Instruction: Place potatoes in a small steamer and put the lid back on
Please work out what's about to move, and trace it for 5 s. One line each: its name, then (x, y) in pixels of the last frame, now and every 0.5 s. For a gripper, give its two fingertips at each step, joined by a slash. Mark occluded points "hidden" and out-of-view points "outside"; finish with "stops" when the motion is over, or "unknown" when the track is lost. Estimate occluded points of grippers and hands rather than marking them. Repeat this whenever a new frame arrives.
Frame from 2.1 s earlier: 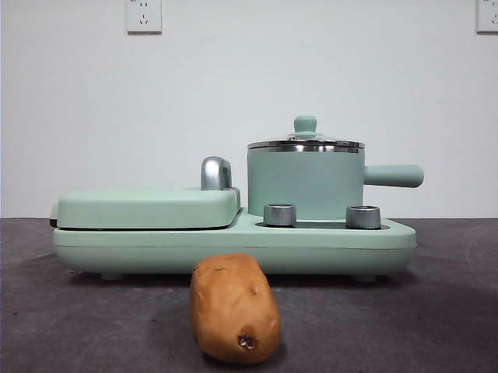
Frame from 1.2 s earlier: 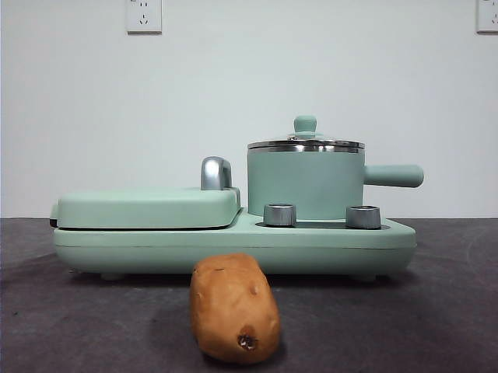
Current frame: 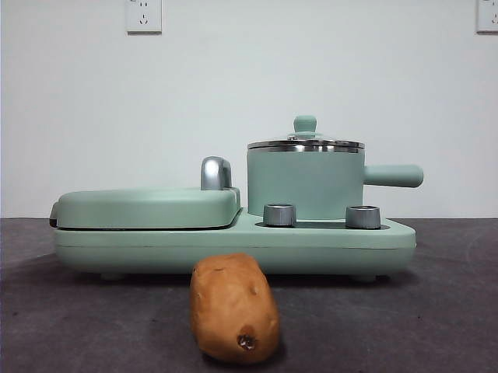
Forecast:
glass lid with green knob: (306, 138) (306, 138) (306, 138) (306, 138) (306, 138) (306, 138) (306, 138) (305, 138) (295, 126) (265, 101) (198, 92)
left gripper: outside (76, 6)/(103, 0) (129, 36)/(167, 17) (214, 80)/(267, 45) (281, 106)/(338, 90) (293, 121)/(345, 113) (293, 126)/(331, 119) (294, 131)/(319, 128) (285, 117)/(308, 114) (256, 88)/(278, 86) (191, 79)/(212, 78)

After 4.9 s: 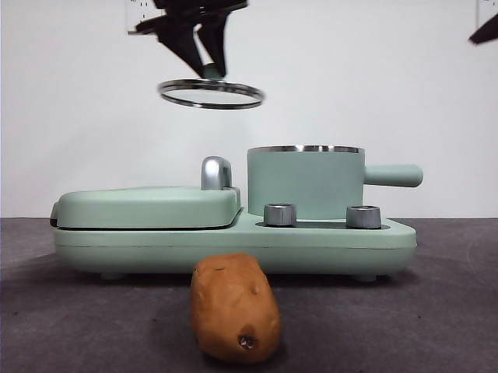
orange-brown potato: (234, 309) (234, 309) (234, 308) (236, 308) (244, 215) (282, 109) (301, 115) (298, 147) hidden hidden hidden
glass lid with green knob: (211, 90) (147, 98) (140, 96) (139, 96) (138, 97) (137, 97) (136, 98) (136, 98) (135, 99) (141, 99) (171, 96)
left gripper: (204, 78)/(225, 76) (141, 85)/(162, 85) (134, 85)/(155, 85) (133, 85)/(154, 85) (131, 85)/(152, 85) (130, 85)/(151, 85) (129, 86)/(150, 86) (129, 86)/(150, 86) (128, 87)/(149, 87) (134, 86)/(155, 86) (163, 84)/(185, 83)
right gripper: (412, 0)/(470, 41) (337, 38)/(420, 120) (225, 129)/(331, 167) (200, 257)/(285, 255) (207, 210)/(271, 196) (259, 103)/(305, 97) (284, 110)/(321, 109) (282, 145)/(319, 144) (279, 150)/(327, 150) (319, 38)/(376, 47) outside

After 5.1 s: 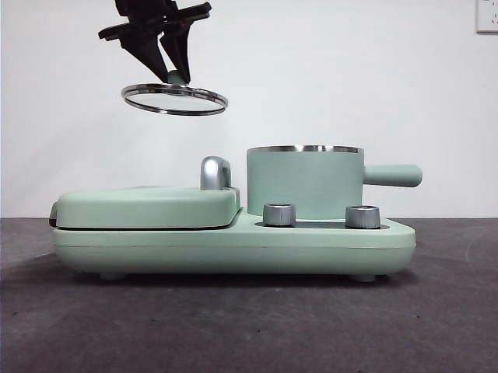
glass lid with green knob: (175, 96) (229, 96) (294, 111) (308, 132) (307, 136) stops
left gripper: (167, 83)/(189, 82) (219, 81)/(243, 80) (282, 97)/(307, 94) (297, 122)/(320, 118) (296, 128)/(319, 125) (295, 129)/(318, 126) (286, 129)/(330, 122) (246, 58)/(302, 52) outside outside outside

